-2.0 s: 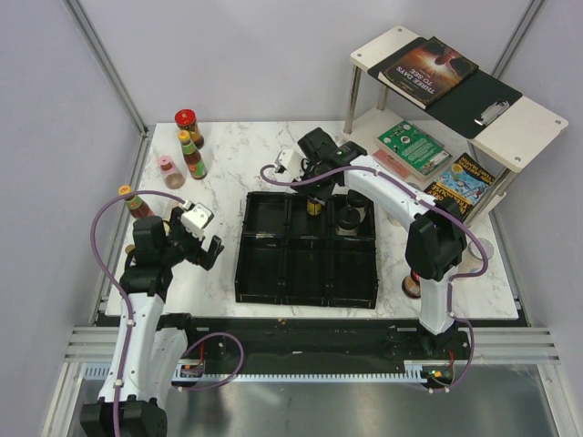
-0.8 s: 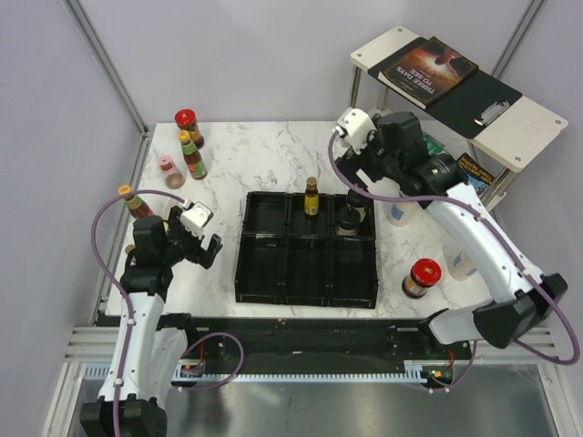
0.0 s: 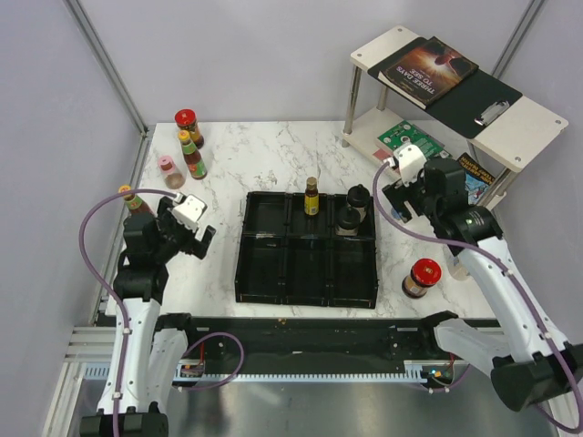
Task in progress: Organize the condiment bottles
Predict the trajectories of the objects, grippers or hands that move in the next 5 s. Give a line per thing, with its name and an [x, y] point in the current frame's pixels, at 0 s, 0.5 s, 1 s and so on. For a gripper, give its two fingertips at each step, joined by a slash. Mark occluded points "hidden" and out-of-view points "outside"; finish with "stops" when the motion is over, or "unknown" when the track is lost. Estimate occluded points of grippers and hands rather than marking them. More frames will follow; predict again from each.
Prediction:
white jar with silver lid: [404, 203] [404, 203] [404, 203] [403, 197] [400, 182] [368, 149] [290, 172] [265, 198] stops
right gripper: [401, 218]/[416, 180] [405, 206]/[422, 176] [404, 199]/[423, 180] [399, 195]/[419, 183] [395, 181]/[415, 169] [368, 149]/[381, 130] [285, 170]/[304, 161] [256, 191]/[275, 188] [252, 190]/[272, 188] [252, 193]/[273, 186] [310, 170]/[326, 140]

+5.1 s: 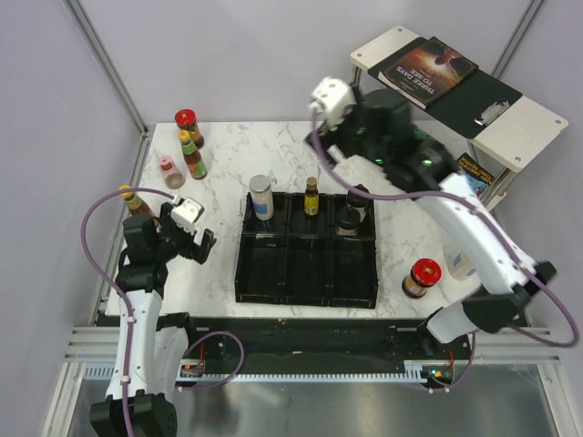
white jar with silver lid: [471, 259] [471, 259] [471, 259] [471, 259] [471, 259] [470, 259] [454, 229] [377, 193] [306, 194] [273, 202] [270, 209]
right gripper: [326, 164]/[341, 127] [415, 223]/[428, 183] [450, 247]/[468, 214] [467, 257]/[490, 234] [468, 260]/[491, 241] [467, 260]/[490, 245] [453, 233]/[472, 216] [377, 197]/[394, 179] [300, 191]/[320, 183] [264, 198]/[285, 194] [266, 215]/[278, 196]

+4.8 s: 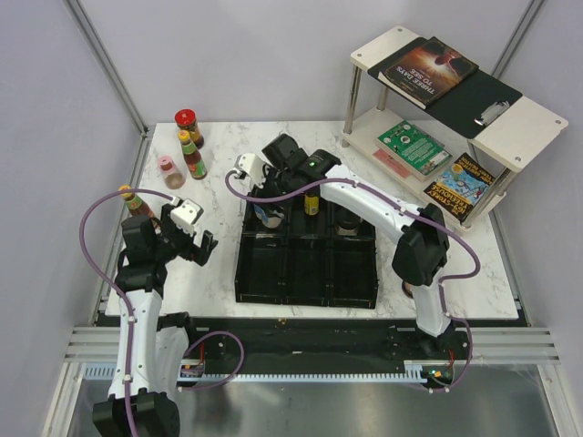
small yellow-label brown bottle: hidden hidden hidden [144, 261] [144, 261] [144, 261] [145, 261] [149, 260] [172, 240] [210, 219] [254, 217]
left gripper: [214, 235]/[169, 208] [213, 235]/[168, 208] [190, 220]/[146, 205] [159, 210]/[112, 206] [153, 228]/[114, 237] [149, 237]/[121, 250] [144, 243]/[128, 254] [145, 244]/[132, 253] [169, 227]/[157, 235] [210, 204]/[198, 211] [256, 200]/[245, 206]
right gripper: [261, 202]/[281, 198] [272, 230]/[273, 194] [305, 220]/[314, 182] [329, 224]/[335, 184] [336, 224]/[342, 184] [338, 226]/[344, 186] [338, 228]/[344, 188] [342, 219]/[351, 179] [366, 199]/[381, 162] [401, 209]/[416, 173] [410, 215]/[426, 178]

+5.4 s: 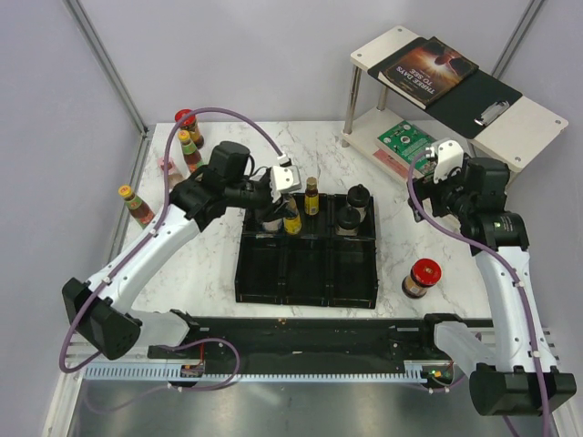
small yellow-label brown bottle: [291, 215] [301, 215] [309, 215] stops
red-lidded sauce jar: [421, 278] [421, 278] [421, 278] [421, 278] [421, 278] [421, 278] [421, 278] [421, 278] [421, 275] [412, 245] [381, 240]
left gripper: [294, 198]/[282, 202] [306, 198]/[294, 202] [314, 199]/[303, 202] [312, 207]/[301, 184] [291, 210]/[274, 159] [256, 213]/[225, 166] [235, 225]/[197, 189] [228, 235]/[189, 202] [225, 234]/[185, 202] stops
right gripper: [417, 219]/[434, 183] [419, 222]/[435, 186] [420, 226]/[436, 189] [422, 242]/[439, 205] [425, 268]/[442, 231] [430, 288]/[435, 249] [433, 293]/[426, 255] [432, 292]/[422, 256] [429, 285]/[421, 256] [423, 259]/[413, 229] [393, 255]/[381, 225]

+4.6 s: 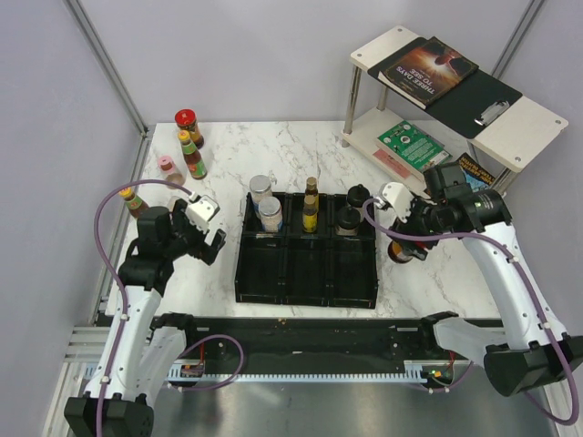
red-lidded sauce jar: [407, 243] [377, 239] [360, 244] [358, 249] stops
left gripper: [223, 233]/[181, 202] [223, 233]/[181, 203] [222, 233]/[180, 203] [221, 233]/[180, 203] [220, 231]/[179, 201] [213, 210]/[169, 185] [183, 173]/[143, 164] [146, 166]/[130, 192] [134, 167]/[130, 204] [133, 174]/[128, 202] [134, 183]/[127, 200]
right gripper: [419, 257]/[408, 227] [389, 254]/[377, 225] [371, 258]/[360, 229] [368, 263]/[357, 232] [371, 265]/[361, 228] [381, 266]/[380, 219] [389, 265]/[406, 208] stops

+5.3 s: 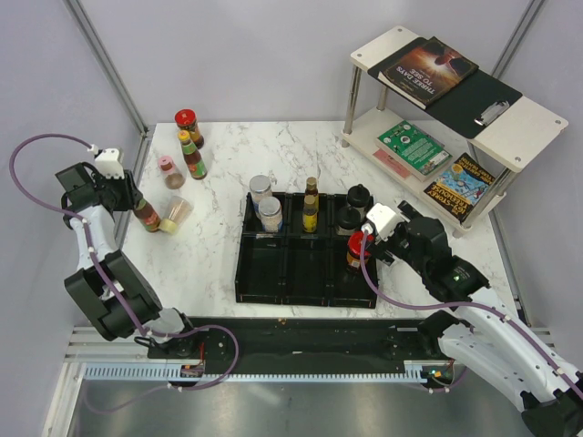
yellow-capped red sauce bottle: [143, 210] [154, 197] [200, 211] [234, 235] [245, 246] [251, 242] stops
left gripper: [135, 188]/[126, 199] [144, 179]/[135, 191] [189, 195]/[180, 208] [226, 218]/[216, 229] [240, 227]/[229, 236] [249, 226]/[238, 234] [250, 224]/[233, 218] [245, 221]/[212, 176] [220, 181]/[185, 146] [192, 155]/[175, 126] [189, 146]/[183, 118]

